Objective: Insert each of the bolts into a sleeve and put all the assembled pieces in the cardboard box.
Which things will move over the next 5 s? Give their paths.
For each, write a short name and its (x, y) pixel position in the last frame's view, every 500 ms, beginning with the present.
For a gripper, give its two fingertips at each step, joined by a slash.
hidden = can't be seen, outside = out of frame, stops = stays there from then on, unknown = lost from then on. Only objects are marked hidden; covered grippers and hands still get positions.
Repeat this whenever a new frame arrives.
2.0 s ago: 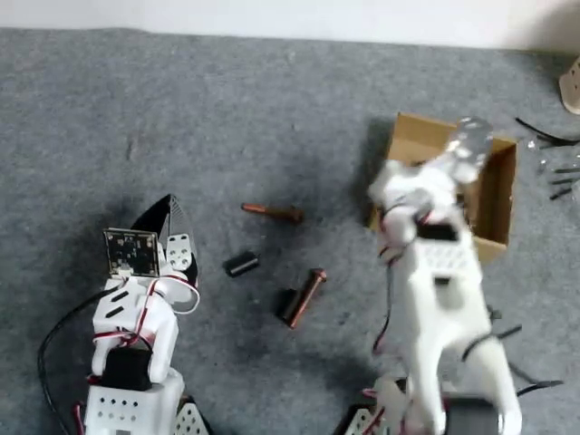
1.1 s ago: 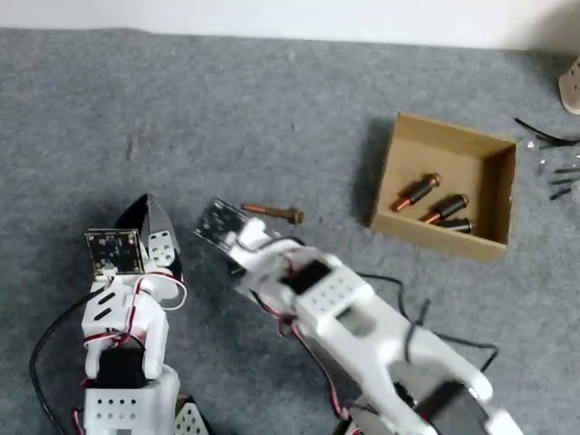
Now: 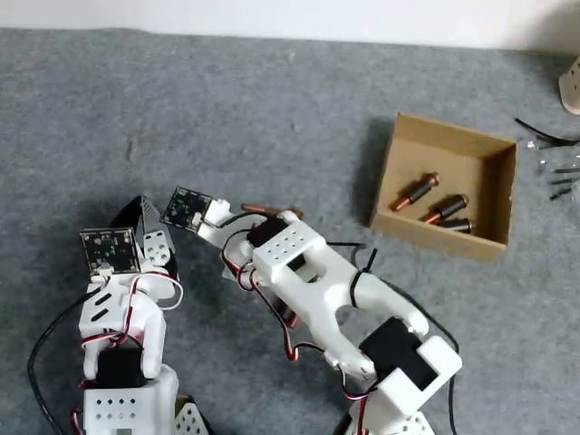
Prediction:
left gripper: (140, 196)/(144, 196) (138, 197)/(143, 197) (133, 198)/(138, 198) (125, 198)/(130, 198) (104, 197)/(109, 197) (87, 197)/(91, 197) (86, 197)/(91, 197) (89, 196)/(93, 196) stops
right gripper: (239, 271)/(254, 253) (239, 272)/(254, 253) (239, 274)/(252, 254) (238, 275)/(250, 254) (237, 279)/(246, 255) (236, 282)/(243, 257) (236, 283)/(242, 257) (243, 283)/(243, 255) (247, 284)/(244, 255) (245, 286)/(248, 258) (240, 284)/(255, 262)

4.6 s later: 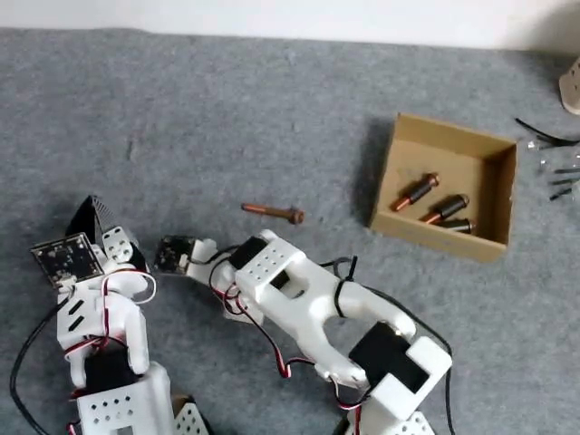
right gripper: (244, 286)/(249, 258) (239, 283)/(256, 263) (237, 279)/(263, 268) (233, 273)/(262, 268) (228, 269)/(257, 264) (235, 273)/(255, 267) (260, 260)/(278, 255) (304, 252)/(322, 249) (348, 256)/(366, 254) (353, 278)/(371, 275) (354, 287)/(372, 283)

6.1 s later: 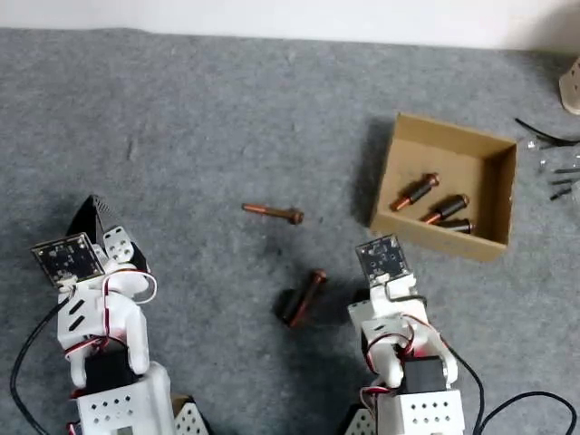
left gripper: (92, 195)/(96, 195) (94, 194)/(99, 194) (96, 194)/(101, 194) (96, 194)/(101, 194) (96, 194)/(101, 194) (96, 194)/(101, 194) (96, 194)/(101, 194) (96, 194)/(101, 194) (116, 198)/(121, 198) (150, 205)/(155, 205) (178, 210)/(182, 211)
right gripper: (356, 298)/(374, 294) (356, 298)/(374, 294) (356, 298)/(374, 294) (357, 296)/(375, 292) (357, 295)/(375, 291) (355, 290)/(373, 285) (348, 276)/(366, 271) (347, 278)/(365, 273) (349, 285)/(367, 279) (353, 294)/(372, 288) (358, 299)/(376, 294)

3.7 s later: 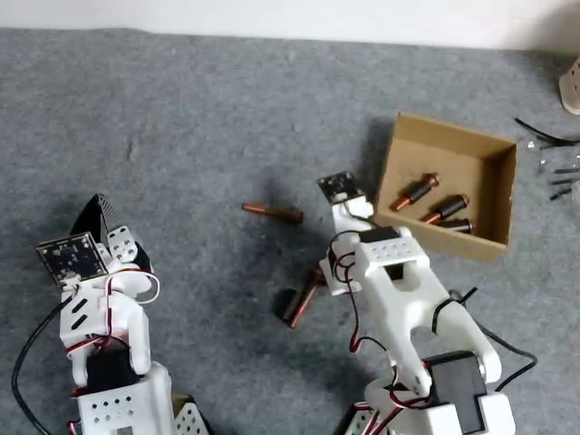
black sleeve: hidden hidden hidden hidden (359, 257) (366, 247) (366, 247) (366, 247) (366, 247) (367, 244) (353, 240)
left gripper: (96, 194)/(101, 194) (130, 201)/(135, 201) (163, 208)/(168, 208) (181, 211)/(186, 213) (200, 214)/(208, 221) (248, 207)/(254, 229) (263, 202)/(266, 229) (274, 201)/(274, 226) (278, 208)/(276, 218) (260, 198)/(266, 206) (233, 190)/(241, 196)
right gripper: (346, 279)/(364, 274) (351, 288)/(369, 283) (355, 297)/(373, 292) (356, 290)/(374, 284) (350, 257)/(368, 252) (356, 248)/(374, 243) (356, 248)/(374, 243) (356, 248)/(374, 243) (356, 248)/(374, 243) (356, 244)/(375, 238) (343, 241)/(361, 234)

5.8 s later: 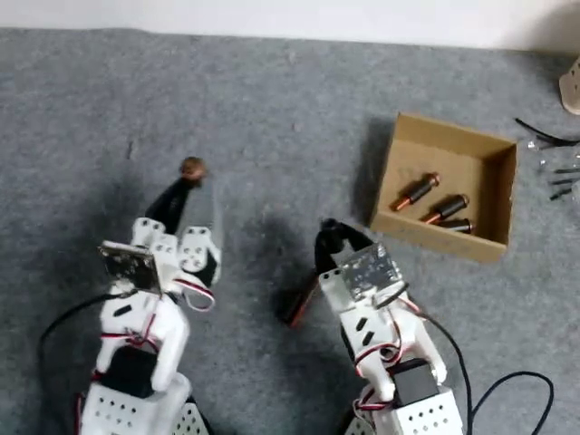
black sleeve: (332, 235) (311, 236) (308, 234) (308, 232) (308, 231) (309, 232) (312, 229) stops
copper bolt: (196, 175) (258, 192) (274, 200) (274, 203) (272, 202) (273, 198) (282, 198) (285, 199) (287, 193) (292, 188) (299, 186)
left gripper: (189, 178)/(203, 179) (250, 189)/(266, 191) (265, 194)/(281, 195) (265, 196)/(282, 196) (261, 195)/(279, 194) (263, 191)/(279, 189) (272, 192)/(289, 190) (275, 192)/(292, 190) (278, 187)/(295, 185) (283, 183)/(299, 181) (292, 181)/(308, 180)
right gripper: (321, 236)/(339, 227) (300, 236)/(319, 227) (297, 234)/(316, 225) (297, 232)/(316, 223) (297, 231)/(316, 222) (297, 232)/(317, 222) (301, 230)/(320, 220) stops

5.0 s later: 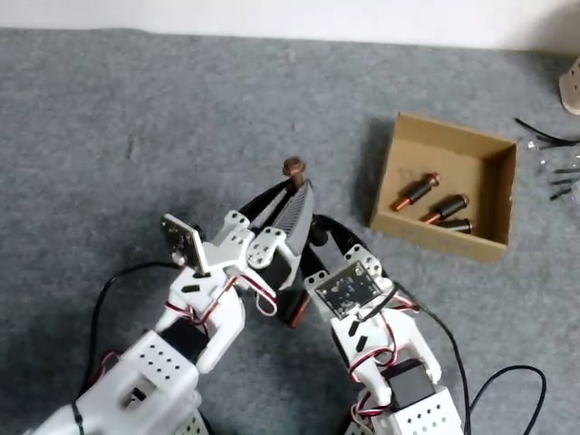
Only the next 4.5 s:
black sleeve: (315, 230) (316, 231) (316, 232) (325, 230) (348, 223) (361, 230) (361, 266) (360, 295) (362, 301) (362, 301)
copper bolt: (299, 186) (304, 213) (316, 229) (325, 230) (348, 223) (361, 229) (361, 265) (360, 295) (362, 300) (362, 300)
left gripper: (292, 181)/(308, 180) (295, 208)/(313, 205) (296, 208)/(349, 230) (269, 187)/(335, 220) (218, 175)/(237, 184) (188, 190)/(194, 192) (202, 229)/(208, 230) (216, 258)/(222, 259) stops
right gripper: (304, 230)/(323, 220) (305, 231)/(324, 221) (306, 231)/(325, 220) (314, 230)/(334, 220) (336, 221)/(357, 212) (349, 226)/(370, 220) (351, 265)/(371, 260) (351, 297)/(370, 292) (353, 303)/(372, 297) (353, 303)/(372, 297)

